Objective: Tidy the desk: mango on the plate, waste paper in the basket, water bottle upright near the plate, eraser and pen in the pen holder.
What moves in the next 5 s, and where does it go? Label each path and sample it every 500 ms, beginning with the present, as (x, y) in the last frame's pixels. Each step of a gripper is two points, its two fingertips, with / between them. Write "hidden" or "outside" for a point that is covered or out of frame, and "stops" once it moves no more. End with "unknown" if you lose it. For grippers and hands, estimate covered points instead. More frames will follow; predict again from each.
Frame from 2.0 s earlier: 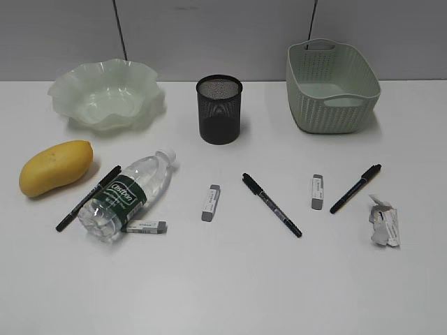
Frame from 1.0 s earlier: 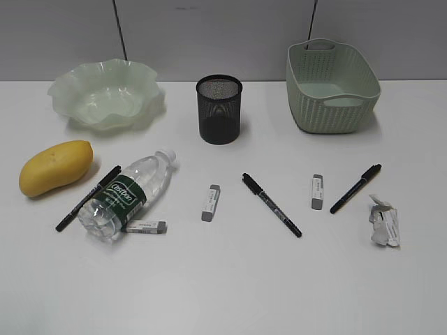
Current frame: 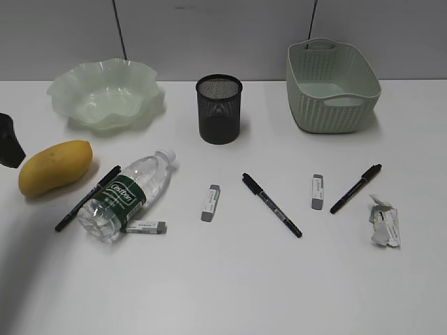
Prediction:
yellow mango: (56, 167) (56, 167) (55, 165) (61, 161) (51, 145) (49, 102) (88, 64) (102, 87) (103, 92) stops
robot's left gripper: outside/(13, 160) (11, 155)/(39, 172) (24, 152)/(47, 173) (39, 161)/(58, 181) (37, 166)/(56, 182) (24, 95)/(50, 109) (75, 75)/(101, 82) (88, 97)/(113, 102) (88, 89)/(115, 94) (61, 65)/(91, 65) outside/(36, 65)

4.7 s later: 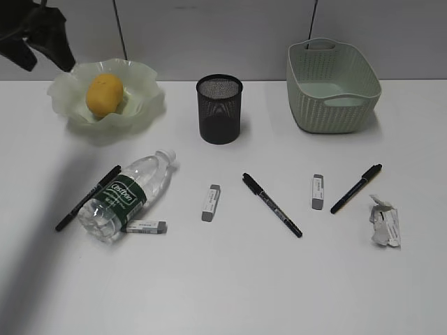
robot's left gripper: (31, 65)/(65, 66) outside/(14, 101) outside outside stops
robot's right gripper: outside outside outside outside outside outside outside (442, 196)/outside (380, 206)/(424, 210) (370, 205)/(413, 210) (378, 220)/(401, 222)

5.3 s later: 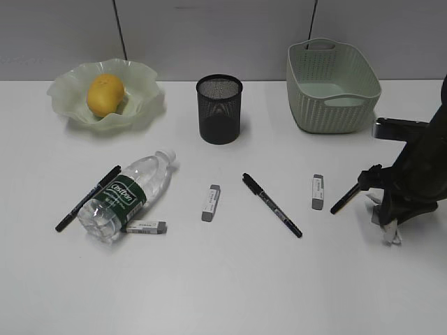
crumpled waste paper: (386, 221) (390, 172) (369, 68) (347, 69) (343, 103) stops
robot's right gripper: (386, 220)/(394, 221) (391, 183)/(398, 183) (369, 48)/(375, 48) (338, 63)/(358, 66) (333, 58)/(363, 61) (357, 57)/(389, 58) (417, 44)/outside outside outside stops

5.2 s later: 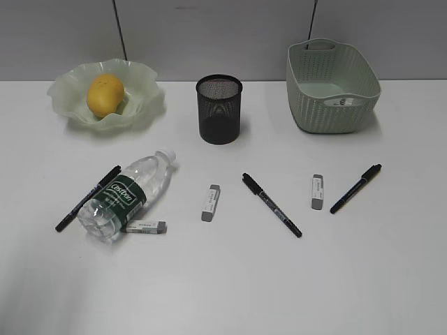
clear water bottle with green label: (127, 195) (127, 195) (127, 195) (127, 195) (127, 195) (127, 195) (125, 148) (94, 95) (11, 67) (1, 80) (7, 87)
robot's left gripper: outside (40, 121)/(80, 131) (107, 136)/(141, 147) (122, 161)/(154, 178) (122, 176)/(153, 193) (125, 184)/(148, 197) (134, 157)/(158, 169) (97, 85)/(126, 93) outside/(8, 43) outside outside/(10, 70)

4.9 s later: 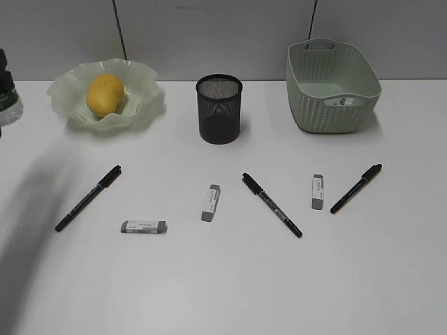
clear water bottle with green label: (2, 80) (24, 108) (40, 120) stops
robot's left gripper: outside/(1, 57) (6, 102)/(40, 102) (28, 115)/(60, 115) (19, 115)/(60, 115) (6, 148)/(49, 148) outside/(11, 184) outside outside stops
robot's right gripper: outside outside outside outside outside outside outside outside outside outside (443, 185)/outside

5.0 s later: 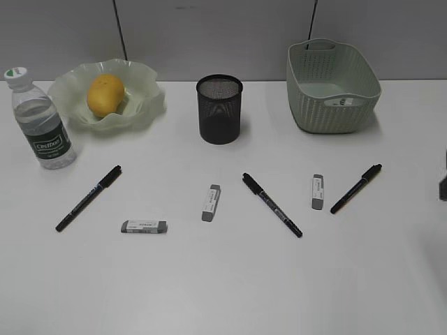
black marker pen: (356, 188) (356, 188) (356, 188) (356, 188) (365, 193) (364, 174) (338, 114) (267, 57) (221, 40) (218, 83) (219, 107)
robot's right gripper: outside (386, 154)/(424, 167) (368, 154)/(398, 165) (363, 171)/(389, 181) (369, 177)/(381, 181) (373, 170)/(382, 173) (327, 76)/(336, 77) outside (216, 23)/(224, 23) (207, 51)/(226, 51) (226, 64)/(254, 61)

